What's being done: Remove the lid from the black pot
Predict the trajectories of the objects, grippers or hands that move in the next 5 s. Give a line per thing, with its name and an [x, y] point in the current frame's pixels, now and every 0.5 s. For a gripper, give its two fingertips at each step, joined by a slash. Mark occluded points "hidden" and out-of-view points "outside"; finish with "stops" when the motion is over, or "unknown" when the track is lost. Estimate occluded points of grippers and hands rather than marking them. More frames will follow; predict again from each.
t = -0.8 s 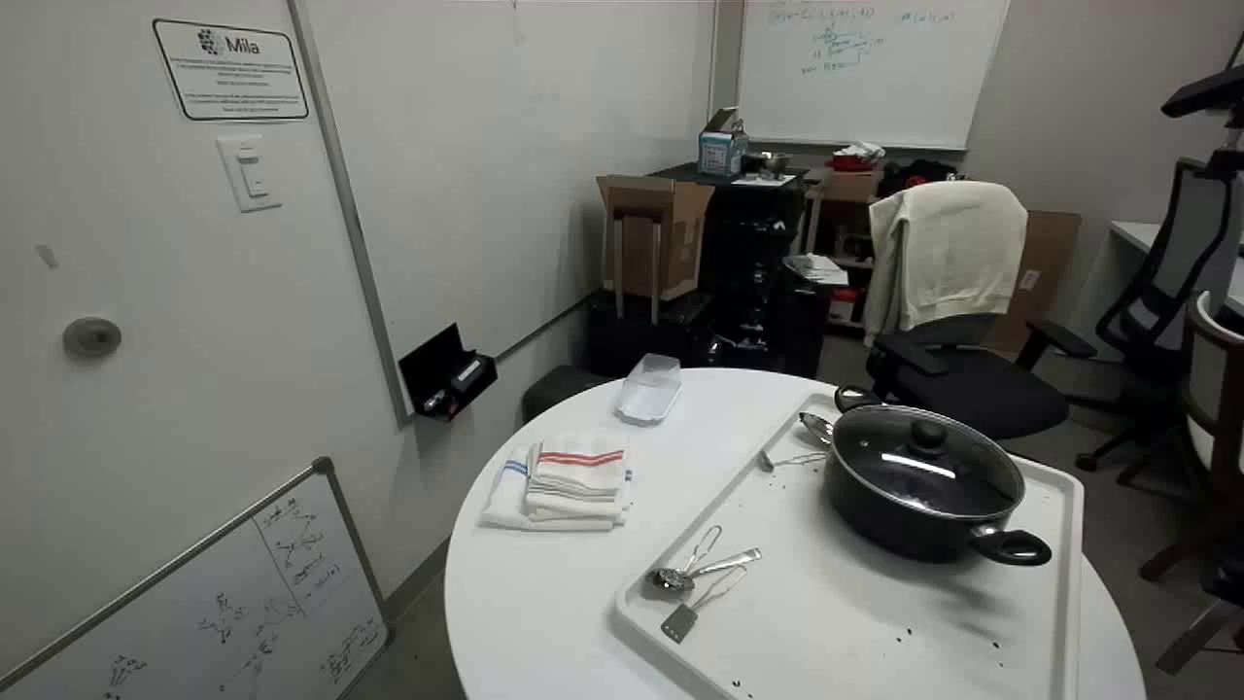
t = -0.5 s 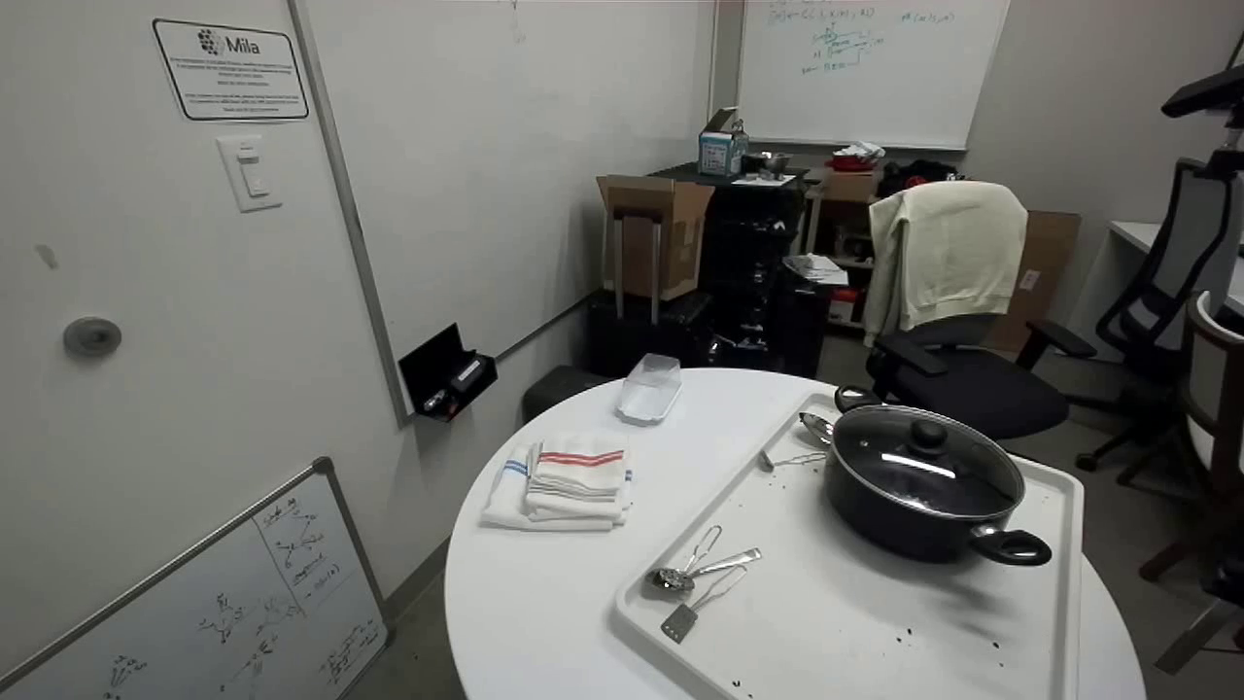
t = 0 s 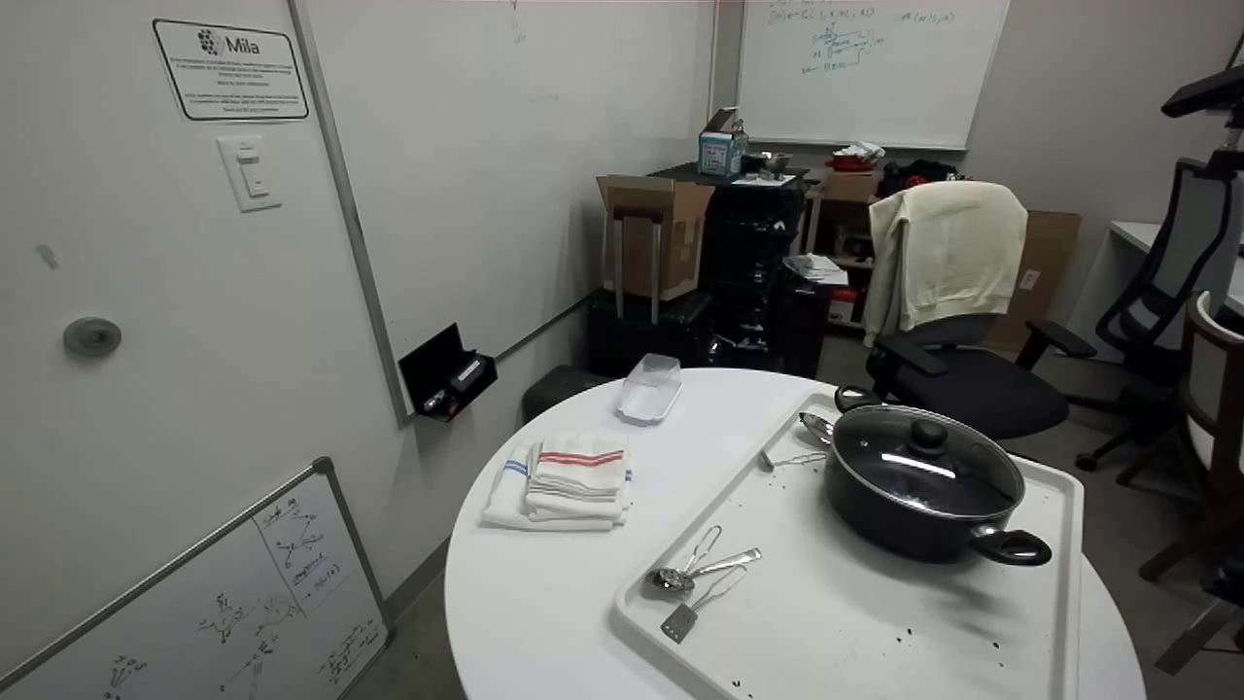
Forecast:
gripper: outside outside [1191, 225]/[1205, 238] [1082, 271]/[1071, 284] [1010, 321]/[987, 337] [983, 351]/[954, 367] [971, 374]/[941, 392] [963, 400]/[934, 420] [957, 413]/[930, 436] [944, 418]/[918, 441] [940, 418]/[914, 440]

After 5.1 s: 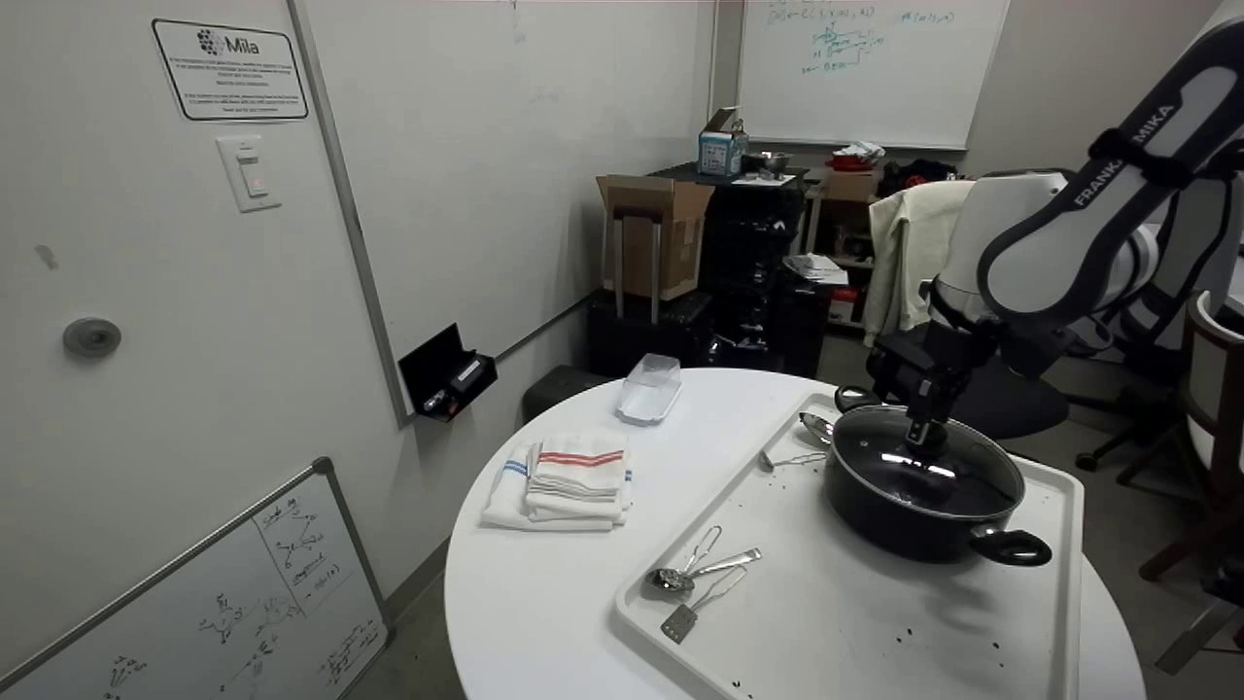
glass pot lid with black knob: [925, 459] [923, 459] [925, 453] [935, 444] [945, 469] [946, 529] [922, 586] [861, 603] [841, 616] stops
gripper: [937, 420]/[914, 440] [930, 427]/[916, 439] [930, 423]/[917, 435] [942, 399]/[930, 411] [949, 423]/[941, 439] [941, 476]/[942, 501] [913, 527]/[917, 561] [857, 545]/[857, 578] [840, 567]/[837, 598] [840, 575]/[837, 606] [855, 561]/[851, 614]

